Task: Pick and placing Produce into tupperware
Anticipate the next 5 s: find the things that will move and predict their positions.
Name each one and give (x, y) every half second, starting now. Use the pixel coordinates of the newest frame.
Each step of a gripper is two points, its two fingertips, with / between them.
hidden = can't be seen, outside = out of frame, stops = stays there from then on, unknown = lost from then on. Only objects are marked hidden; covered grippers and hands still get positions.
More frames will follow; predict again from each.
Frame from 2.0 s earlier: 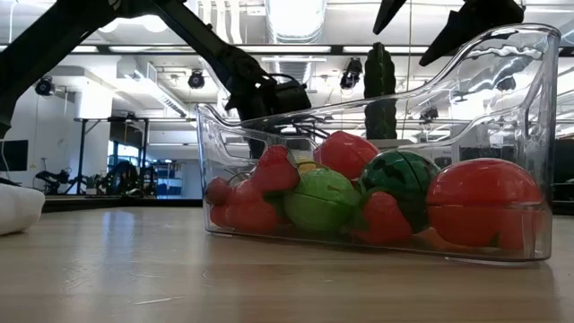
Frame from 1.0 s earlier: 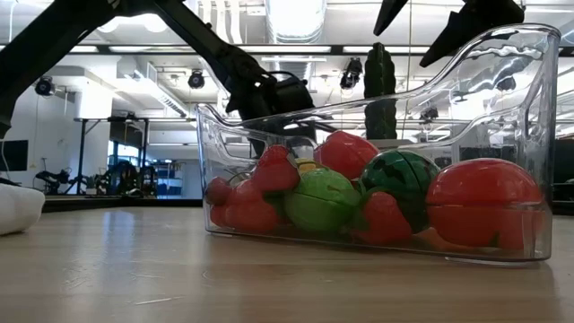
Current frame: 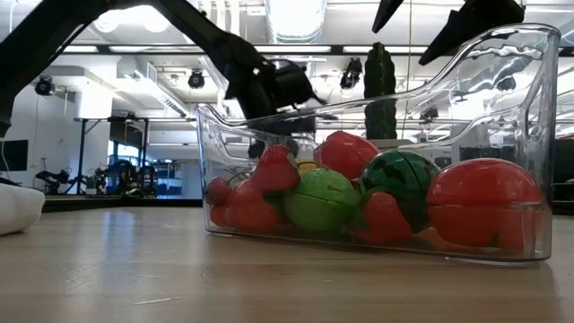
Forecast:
small dark red toy cherry: hidden hidden hidden (320, 106) (305, 140) (309, 170) stops
robot's left gripper: (297, 191)/(297, 192) (305, 124)/(304, 123) (316, 69)/(314, 64) (325, 108)/(330, 102) (300, 125)/(315, 112) (349, 16)/outside outside outside (185, 19)/outside (184, 41)/(175, 10) (183, 46)/(172, 16)
robot's right gripper: (375, 34)/(418, 64) outside/(421, 17) (414, 5)/(447, 33) (478, 21)/(489, 49) (491, 17)/(496, 45) (478, 14)/(490, 44) outside outside outside/(488, 4) outside/(458, 30) (445, 2)/(422, 57)

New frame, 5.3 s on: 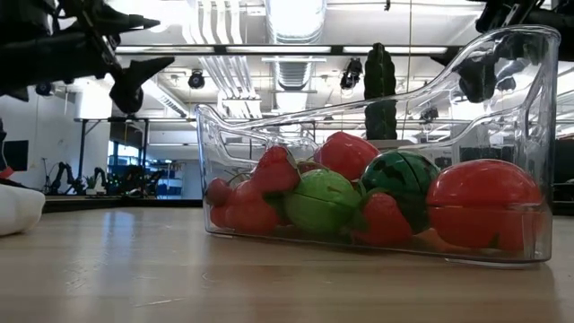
robot's left gripper: (174, 55)/(163, 25) (173, 79)/(165, 51) (172, 84)/(164, 56) (170, 85)/(163, 56) (172, 102)/(166, 76) (173, 114)/(169, 88) (173, 133)/(171, 109) (167, 167)/(168, 147) (153, 205)/(157, 190) (145, 224)/(150, 212) (170, 207)/(174, 192)
robot's right gripper: (452, 0)/(429, 56) (449, 37)/(432, 88) (464, 31)/(441, 82) (469, 40)/(445, 89) (466, 51)/(446, 101) stops

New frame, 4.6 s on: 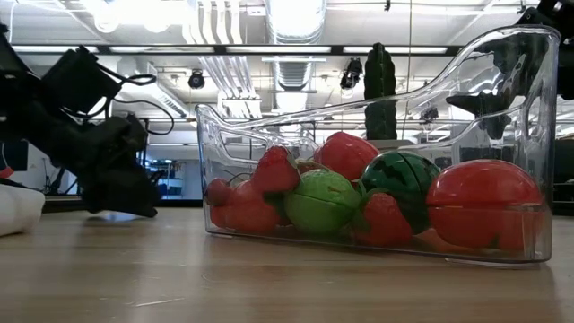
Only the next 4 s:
robot's left gripper: (149, 222)/(153, 209) (171, 207)/(176, 192) (168, 218)/(173, 205) (177, 207)/(182, 192) stops

